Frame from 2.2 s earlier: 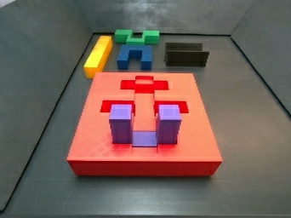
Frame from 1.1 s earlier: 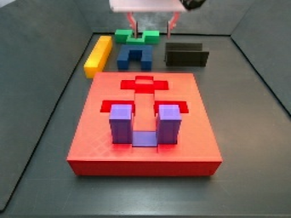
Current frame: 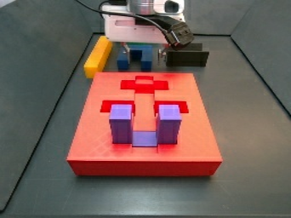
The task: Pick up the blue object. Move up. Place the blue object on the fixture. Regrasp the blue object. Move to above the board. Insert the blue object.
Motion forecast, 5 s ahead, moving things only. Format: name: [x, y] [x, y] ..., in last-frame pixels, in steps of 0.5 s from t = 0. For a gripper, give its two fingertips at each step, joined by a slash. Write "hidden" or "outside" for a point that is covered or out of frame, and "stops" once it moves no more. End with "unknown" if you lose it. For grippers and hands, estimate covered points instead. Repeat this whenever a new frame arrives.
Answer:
blue U-shaped block: [135, 57] [132, 57] [131, 57] [130, 56] [129, 56] [129, 50] [130, 39] [143, 30] [159, 18] [171, 8] [180, 9]
gripper: [158, 63]/[131, 62] [157, 64]/[130, 63] [148, 65]/[136, 64] [148, 65]/[136, 64] [148, 64]/[135, 64] [146, 56]/[134, 55] [148, 47]/[135, 46] [163, 33]/[150, 34] [182, 17]/[167, 19] [192, 4]/[177, 5] [202, 1]/[187, 3]

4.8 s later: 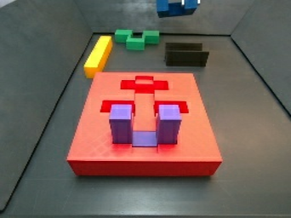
blue U-shaped block: [177, 6] [184, 14] [191, 21] [197, 31] [197, 40] [193, 44] [190, 46] [188, 47] stops
gripper: [198, 2]/[183, 4] [206, 1]/[192, 3] [212, 13]/[198, 16] [221, 24]/[206, 26] [220, 34]/[206, 36] [216, 37]/[202, 39] [211, 42]/[197, 43] [218, 44]/[188, 45] [226, 29]/[194, 31] [225, 27]/[194, 24] [232, 34]/[199, 31]

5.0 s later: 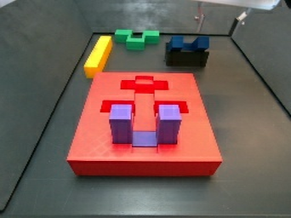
gripper: [232, 34]/[199, 31] [238, 53]/[204, 49] [233, 54]/[199, 49] [221, 51]/[190, 45] [222, 49]/[192, 46] [224, 44]/[192, 45] [234, 33]/[200, 42] [235, 34]/[202, 43] [228, 34]/[195, 37] [224, 38]/[194, 40] [216, 46]/[187, 47]

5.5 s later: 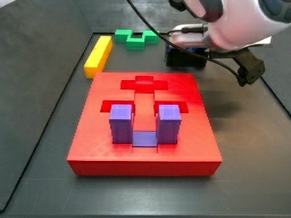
blue U-shaped block: [188, 47] [188, 47] [188, 47] [188, 47] [188, 47] [189, 46] [201, 0] hidden hidden hidden hidden
gripper: [216, 45]/[188, 46] [219, 45]/[191, 44] [211, 46]/[198, 45] [211, 47]/[198, 46] [211, 47]/[198, 46] [213, 46]/[200, 45] outside outside outside outside outside

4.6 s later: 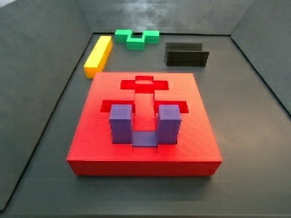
blue U-shaped block: hidden hidden [137, 0] [142, 2] [148, 19] [155, 44] [152, 51] [150, 58] [148, 65] [146, 71] [145, 76]
gripper: outside outside outside outside [182, 5]/[159, 7] [184, 34]/[163, 36] [183, 41]/[163, 42] [180, 49]/[161, 51] [176, 57]/[157, 57] [170, 58]/[151, 58] [171, 63]/[152, 64]

